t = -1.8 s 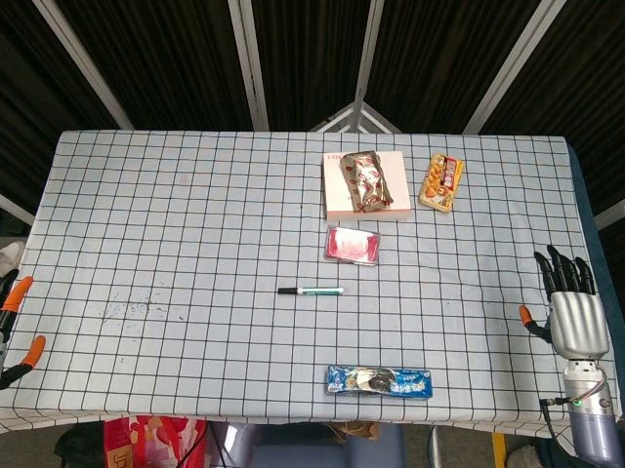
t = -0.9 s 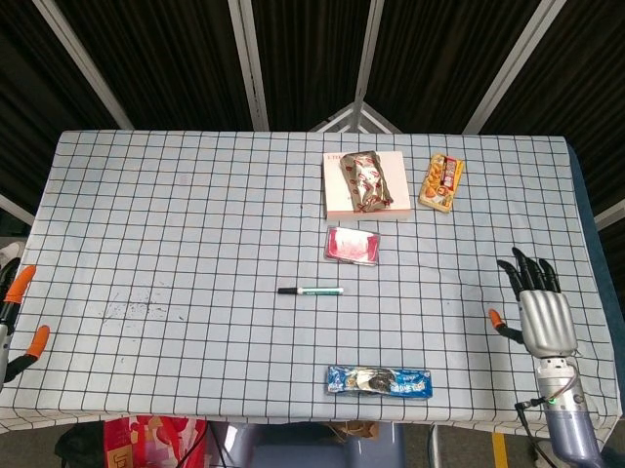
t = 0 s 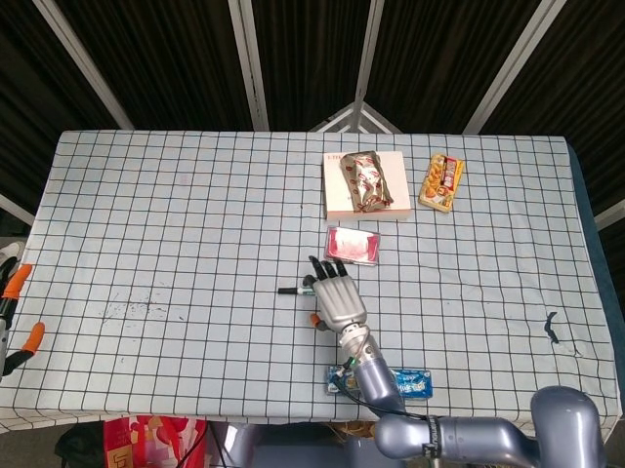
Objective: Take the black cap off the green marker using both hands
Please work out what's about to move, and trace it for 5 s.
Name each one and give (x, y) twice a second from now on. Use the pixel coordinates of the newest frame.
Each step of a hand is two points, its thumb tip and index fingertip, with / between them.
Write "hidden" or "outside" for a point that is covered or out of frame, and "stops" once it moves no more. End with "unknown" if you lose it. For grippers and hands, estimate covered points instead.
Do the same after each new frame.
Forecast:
green marker: (318, 291) (318, 291) (318, 291) (318, 291) (318, 291) (318, 292) (318, 291) (317, 291) (309, 293) (301, 294) (295, 297)
black marker cap: (287, 291) (287, 291) (287, 291) (287, 291) (287, 291) (287, 292) (287, 289) (286, 289) (276, 291) (265, 294) (256, 298)
left hand: (41, 325)/(28, 266) (35, 323)/(23, 265) (37, 322)/(26, 265) (42, 321)/(33, 264) (43, 321)/(35, 263) (41, 321)/(35, 264) (43, 321)/(37, 266) (44, 322)/(40, 267) (56, 319)/(55, 267) (103, 316)/(107, 270) (182, 314)/(191, 278)
right hand: (313, 316)/(305, 282) (312, 308)/(305, 278) (316, 302)/(313, 279) (323, 300)/(321, 281) (324, 299)/(323, 284) (323, 298)/(323, 287) (322, 298)/(324, 287) (321, 297)/(322, 287) (314, 298)/(314, 287) (307, 300)/(307, 288) (302, 304)/(302, 291)

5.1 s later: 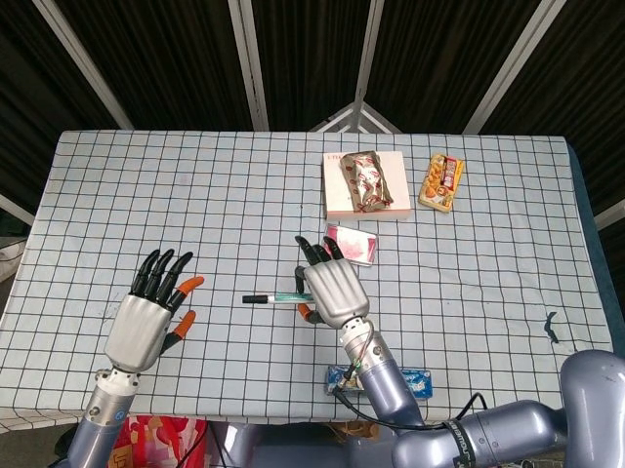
left hand: (192, 313)/(202, 279) (223, 304)/(230, 279) (242, 309)/(248, 291) (251, 308)/(255, 296) (250, 306)/(253, 295) (248, 305)/(251, 294) stops

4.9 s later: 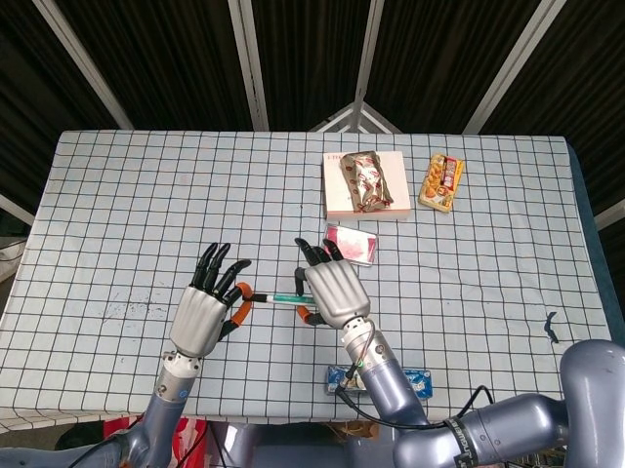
green marker: (294, 299) (297, 300) (298, 300) (300, 296) (298, 299) (297, 301) (299, 301) (299, 302) (302, 300) (311, 295) (326, 298)
black marker cap: (255, 297) (257, 296) (258, 299) (260, 295) (258, 298) (257, 300) (259, 302) (259, 304) (253, 301) (240, 299) (215, 299)
left hand: (248, 302)/(249, 293) (241, 298)/(241, 292) (243, 302)/(248, 286) (243, 309)/(250, 292) (247, 307)/(253, 291) (251, 306)/(257, 291) (256, 307)/(260, 295) (258, 308)/(259, 298) (251, 306)/(253, 296) (239, 304)/(240, 294) (215, 305)/(215, 294)
right hand: (300, 307)/(300, 294) (303, 307)/(303, 294) (305, 307)/(305, 294) (307, 304)/(307, 292) (305, 307)/(304, 294) (304, 308)/(303, 295) (305, 308)/(304, 295) (305, 309)/(305, 296) (308, 307)/(309, 294) (317, 302)/(318, 290) (332, 305)/(333, 292)

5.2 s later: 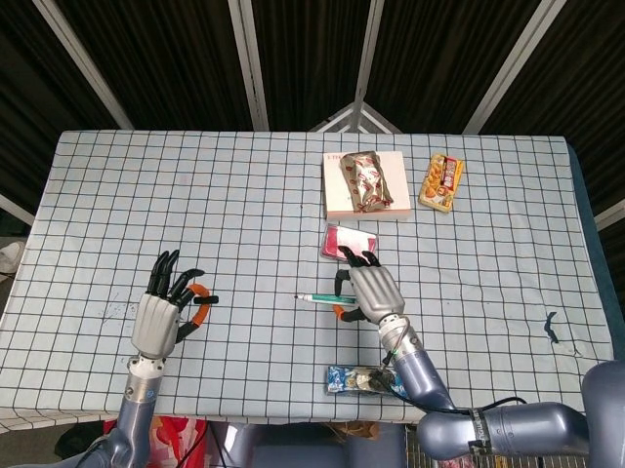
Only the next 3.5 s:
green marker: (331, 299) (329, 305) (325, 308) (328, 304) (330, 297) (326, 292) (316, 277) (316, 278)
black marker cap: (206, 299) (232, 296) (246, 297) (246, 275) stops
left hand: (206, 305)/(206, 294) (232, 300)/(232, 290) (245, 304)/(247, 292) (240, 304)/(248, 271) (207, 298)/(207, 260) (144, 289)/(137, 249) (129, 293)/(122, 253) (94, 311)/(85, 265)
right hand: (337, 306)/(338, 293) (336, 311)/(337, 300) (332, 315)/(333, 303) (335, 311)/(336, 299) (337, 304)/(338, 292) (340, 296)/(335, 276) (359, 296)/(356, 253) (427, 288)/(429, 235)

